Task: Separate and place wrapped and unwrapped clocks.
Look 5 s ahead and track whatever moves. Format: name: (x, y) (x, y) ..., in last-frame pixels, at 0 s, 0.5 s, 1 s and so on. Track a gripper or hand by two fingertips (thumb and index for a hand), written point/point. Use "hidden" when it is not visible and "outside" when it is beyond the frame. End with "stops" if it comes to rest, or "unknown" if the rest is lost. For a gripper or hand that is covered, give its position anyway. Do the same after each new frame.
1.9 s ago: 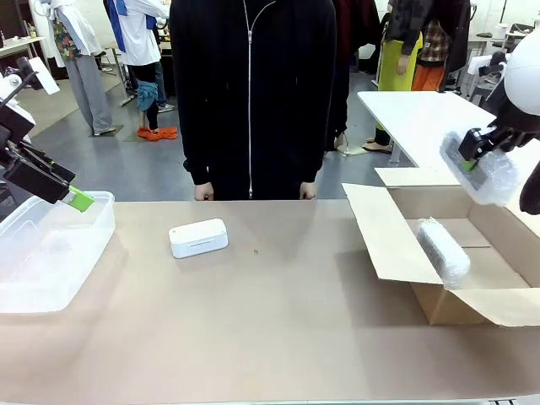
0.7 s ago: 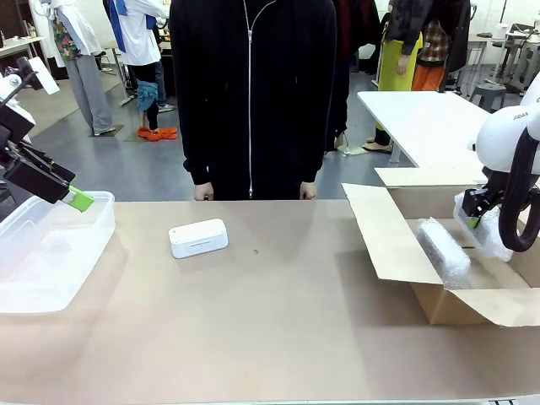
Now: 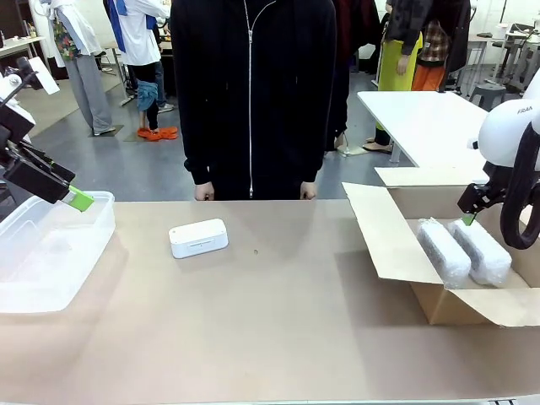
hand on the right: (301, 199)/(306, 203) (302, 199)/(307, 203) (302, 199)/(307, 203) (302, 199)/(307, 203) (302, 199)/(307, 203) (302, 199)/(307, 203) (302, 199)/(307, 203) (302, 199)/(307, 203) (302, 199)/(307, 203) (300, 193)/(305, 198) (273, 165)/(280, 175)
robot's right gripper: (506, 218)/(467, 221) (521, 186)/(480, 192) (527, 158)/(487, 165) (526, 158)/(486, 165) (526, 158)/(486, 165) (526, 158)/(486, 165) (437, 139)/(411, 151) (336, 149)/(330, 173) (343, 173)/(339, 200) stops

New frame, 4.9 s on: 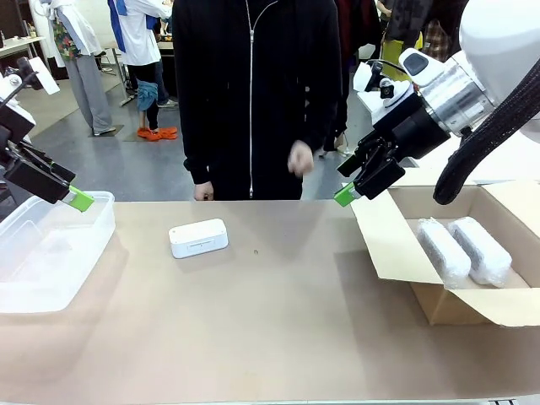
hand on the left: (211, 201)/(206, 205) (208, 200)/(203, 204) (201, 199)/(196, 204) (198, 200)/(193, 205) (203, 200)/(198, 204) (207, 200)/(202, 204) stops
hand on the right: (289, 169)/(298, 175) (208, 149)/(211, 175) (204, 153)/(210, 180) (204, 154)/(213, 181) (210, 153)/(217, 181) (215, 152)/(222, 180) (218, 151)/(225, 179) stops
robot's left gripper: (87, 205)/(72, 182) (87, 205)/(72, 182) (87, 205)/(72, 182) (87, 205)/(72, 182) (87, 205)/(72, 182) (125, 184)/(115, 165) (179, 193)/(170, 175) (190, 220)/(184, 199) (192, 220)/(186, 200) (197, 231)/(191, 210) (200, 236)/(196, 216)

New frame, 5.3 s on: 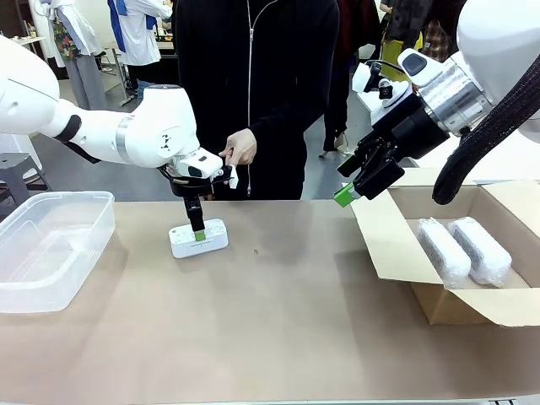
unwrapped white clock: (198, 238) (198, 238) (198, 238) (198, 237) (186, 220) (173, 198) (162, 194) (162, 192) (163, 192) (163, 192) (121, 202)
hand on the right: (219, 154)/(227, 182) (219, 154)/(227, 182) (220, 155)/(228, 181) (221, 152)/(228, 178) (250, 167)/(256, 185) (287, 188)/(291, 195) (299, 198)/(304, 202) stops
robot's left gripper: (201, 238)/(197, 219) (204, 243)/(200, 225) (204, 247)/(200, 229) (203, 248)/(201, 237) (202, 238)/(198, 223) (186, 210)/(183, 192) (168, 211)/(167, 189) (171, 208)/(170, 186) (171, 208)/(170, 186) (171, 208)/(170, 186) (148, 210)/(139, 192)

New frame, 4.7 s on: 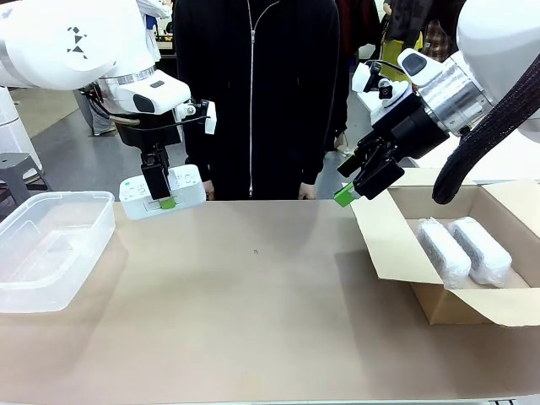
unwrapped white clock: (163, 192) (93, 208) (30, 245) (37, 244) (45, 251) (50, 254) (55, 257) stops
robot's left gripper: (171, 208)/(170, 186) (102, 222)/(87, 210) (47, 248)/(24, 246) (58, 247)/(32, 246) (64, 252)/(38, 252) (72, 253)/(41, 255) (71, 253)/(38, 255) (50, 238)/(16, 239) (26, 227)/outside (10, 231)/outside (12, 232)/outside

